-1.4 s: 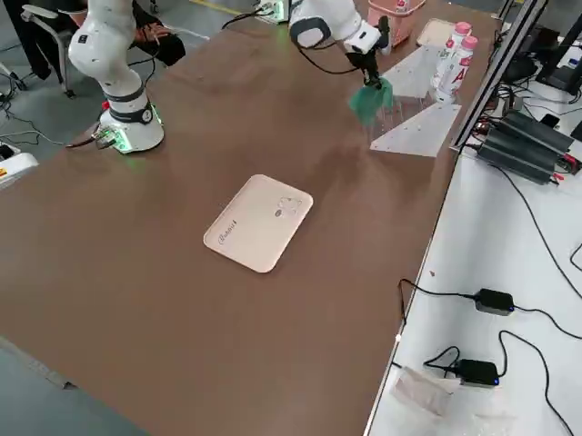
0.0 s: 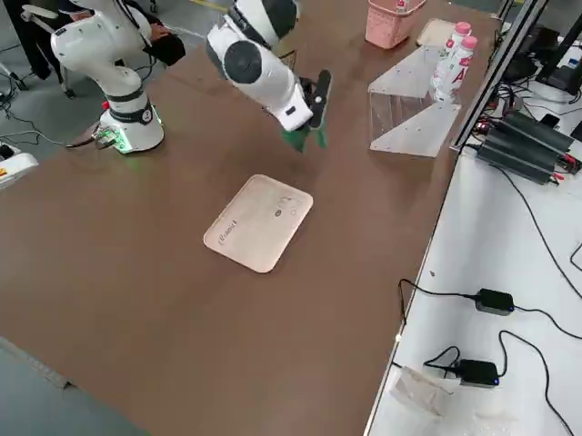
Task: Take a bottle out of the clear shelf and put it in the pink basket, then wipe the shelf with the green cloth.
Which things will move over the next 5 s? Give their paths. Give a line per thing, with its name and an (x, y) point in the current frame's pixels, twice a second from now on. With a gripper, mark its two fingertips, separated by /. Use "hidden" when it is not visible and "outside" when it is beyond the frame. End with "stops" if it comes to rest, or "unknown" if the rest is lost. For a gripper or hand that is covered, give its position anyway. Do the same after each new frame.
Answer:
green cloth: (305, 133) (280, 162) (260, 186) (242, 208) (234, 224) (232, 237) (236, 242) stops
robot's right gripper: (309, 115)/(309, 114) (277, 145)/(277, 144) (255, 173)/(255, 172) (237, 196)/(237, 195) (229, 217)/(229, 216) (226, 230)/(225, 227) (225, 241)/(223, 222) (218, 252)/(215, 228) (220, 257)/(217, 227) (276, 234)/(280, 201) (300, 164)/(316, 138)

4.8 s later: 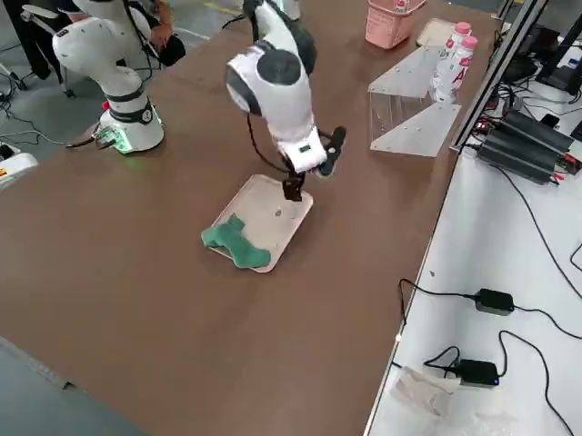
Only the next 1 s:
robot's right gripper: (298, 198)/(310, 170) (295, 94)/(316, 72) (287, 59)/(310, 40)

